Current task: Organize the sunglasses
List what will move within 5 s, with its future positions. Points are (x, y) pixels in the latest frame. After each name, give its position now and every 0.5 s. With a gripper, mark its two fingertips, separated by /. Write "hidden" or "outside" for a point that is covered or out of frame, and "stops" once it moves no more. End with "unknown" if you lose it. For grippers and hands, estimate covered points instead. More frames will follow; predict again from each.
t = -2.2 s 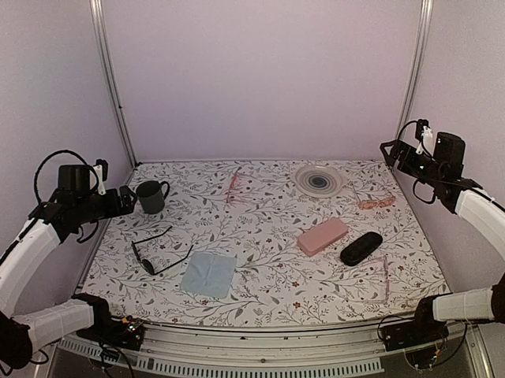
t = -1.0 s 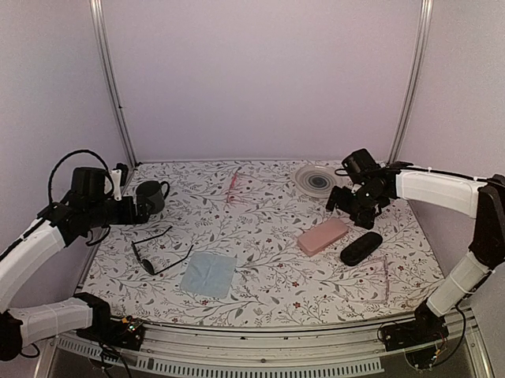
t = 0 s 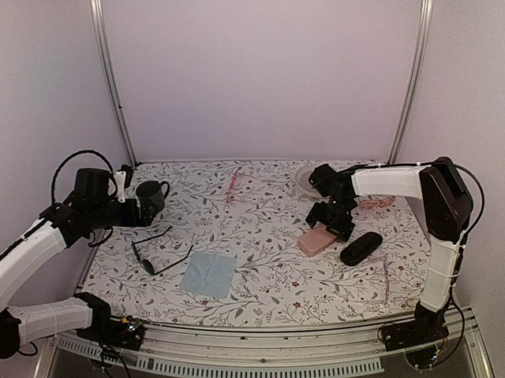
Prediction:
pink glasses case: (322, 237) (316, 237) (316, 238) (316, 238) (317, 238) (314, 234) (299, 215) (276, 190) (262, 185) stops
robot's left gripper: (132, 209)/(159, 209) (133, 210)/(160, 210) (134, 211)/(161, 211) (134, 211)/(161, 212) (134, 211)/(161, 212) (134, 211)/(161, 212) (130, 203)/(157, 204) (167, 191)/(184, 190) (229, 188)/(243, 196) (238, 182)/(254, 189) (239, 181)/(257, 187)
robot's right gripper: (313, 227)/(337, 240) (305, 227)/(328, 234) (300, 228)/(327, 233) (305, 227)/(329, 232) (306, 227)/(329, 230) (306, 227)/(327, 231) (286, 198)/(304, 203) (268, 179)/(278, 181) (254, 179)/(261, 179) stops

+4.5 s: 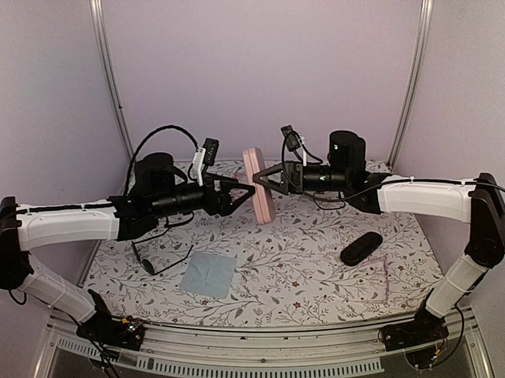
pink glasses case: (259, 186) (260, 186) (261, 187) (262, 189) (262, 191) (261, 193) (269, 198) (270, 203) (269, 202) (269, 205) (272, 212)
robot's left gripper: (237, 182)/(254, 190) (239, 181)/(257, 188) (236, 186)/(254, 191) (233, 188)/(251, 192) (231, 192)/(250, 195) (215, 203)/(237, 205) (221, 188)/(243, 190) (236, 203)/(254, 204) (244, 206)/(258, 205) (257, 203)/(258, 203) (257, 215)/(258, 215)
robot's right gripper: (253, 180)/(259, 179) (253, 179)/(259, 178) (256, 182)/(261, 182) (259, 181)/(265, 181) (263, 184)/(270, 185) (265, 183)/(270, 182) (266, 192)/(278, 193) (266, 195)/(278, 196) (265, 193)/(277, 195) (266, 193)/(278, 195) (306, 172)/(324, 179)

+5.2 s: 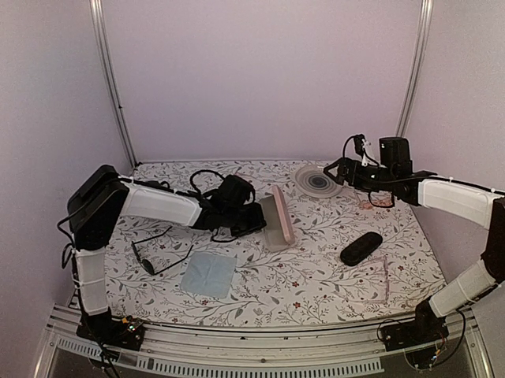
peach-pink tinted sunglasses: (374, 200) (374, 200) (374, 200) (374, 200) (374, 200) (374, 200) (374, 200) (372, 204) (372, 199) (366, 184) (352, 167)
robot's left gripper: (263, 223)/(263, 223) (259, 232)/(259, 232) (255, 232)/(260, 228) (239, 210)/(258, 199) (180, 192)/(211, 190) (151, 206)/(183, 212) (143, 220)/(175, 227) (137, 213)/(168, 218) (136, 213)/(167, 218) (123, 203)/(154, 204) (166, 204)/(190, 207)
robot's right gripper: (325, 170)/(344, 177) (332, 176)/(352, 183) (332, 178)/(351, 185) (336, 178)/(357, 186) (366, 184)/(388, 200) (378, 186)/(393, 205) (386, 194)/(395, 205) (387, 199)/(392, 205) (389, 199)/(390, 199) (383, 176)/(383, 177) (363, 164)/(363, 164)

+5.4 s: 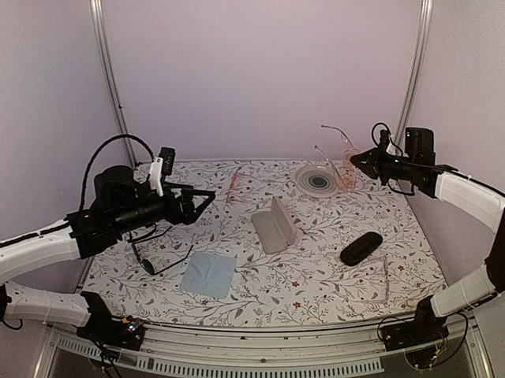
peach-pink tinted sunglasses: (341, 162) (334, 176) (338, 212) (336, 220) stops
robot's left gripper: (193, 189)/(214, 195) (214, 196)/(235, 205) (211, 239)/(233, 249) (192, 255)/(217, 265) (181, 264)/(206, 270) (176, 277)/(195, 280) (176, 278)/(192, 280) (173, 287)/(187, 287) (177, 288)/(188, 287) (191, 283)/(192, 283) (206, 293)/(206, 293)
robot's right gripper: (352, 159)/(352, 160) (344, 171)/(345, 172) (348, 205)/(349, 206) (346, 213)/(350, 216) (331, 195)/(344, 204) (268, 210)/(289, 212) (249, 213)/(268, 212) (241, 233)/(260, 232) (252, 252)/(273, 251) (251, 254)/(270, 251) (247, 273)/(266, 272)

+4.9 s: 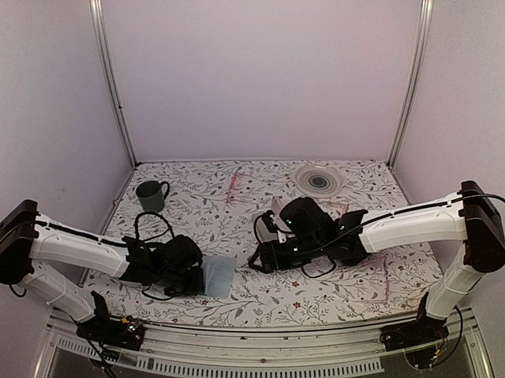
light blue cleaning cloth: (211, 276) (215, 279) (211, 281) (209, 283) (212, 284) (217, 285) (223, 285) (222, 281) (222, 276) stops
robot's left gripper: (202, 289)/(202, 289) (198, 292)/(198, 292) (188, 293)/(188, 293) (188, 293)/(188, 293) (196, 294)/(196, 294) (201, 299)/(201, 299) (208, 294)/(208, 294) (206, 290)/(206, 290) (203, 281)/(203, 281) stops
robot's right gripper: (249, 266)/(268, 263) (233, 291)/(250, 292) (218, 295)/(233, 298) (213, 304)/(222, 306) (222, 306)/(222, 306) (237, 307)/(237, 307) (244, 305)/(244, 305) (245, 292)/(245, 292) (243, 280)/(243, 280) (243, 278)/(243, 278) (241, 276)/(241, 276)

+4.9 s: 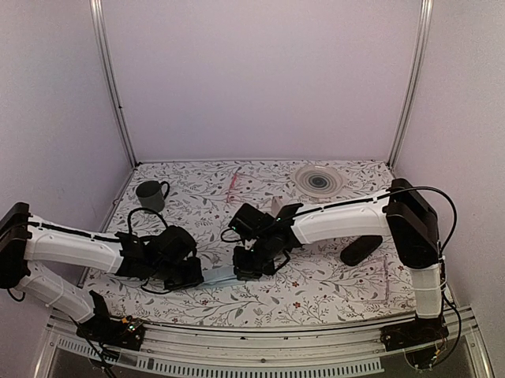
light blue cleaning cloth: (221, 275) (221, 275) (221, 276) (224, 274) (228, 272) (230, 266) (233, 261) (234, 265) stops
robot's left gripper: (201, 279)/(201, 279) (200, 278)/(200, 278) (198, 278)/(198, 278) (196, 279)/(196, 279) (187, 278)/(192, 277) (184, 270)/(197, 268) (196, 269)/(208, 271) (199, 264)/(211, 266) (204, 259)/(215, 261) (211, 253)/(224, 257) (213, 255)/(225, 258)
robot's right gripper: (241, 276)/(241, 276) (240, 275)/(240, 275) (238, 274)/(238, 274) (237, 273)/(237, 273) (245, 266)/(245, 266) (237, 260)/(242, 260) (244, 247)/(256, 249) (247, 255)/(258, 258) (247, 256)/(248, 256) (251, 255)/(251, 255) (253, 256)/(253, 256)

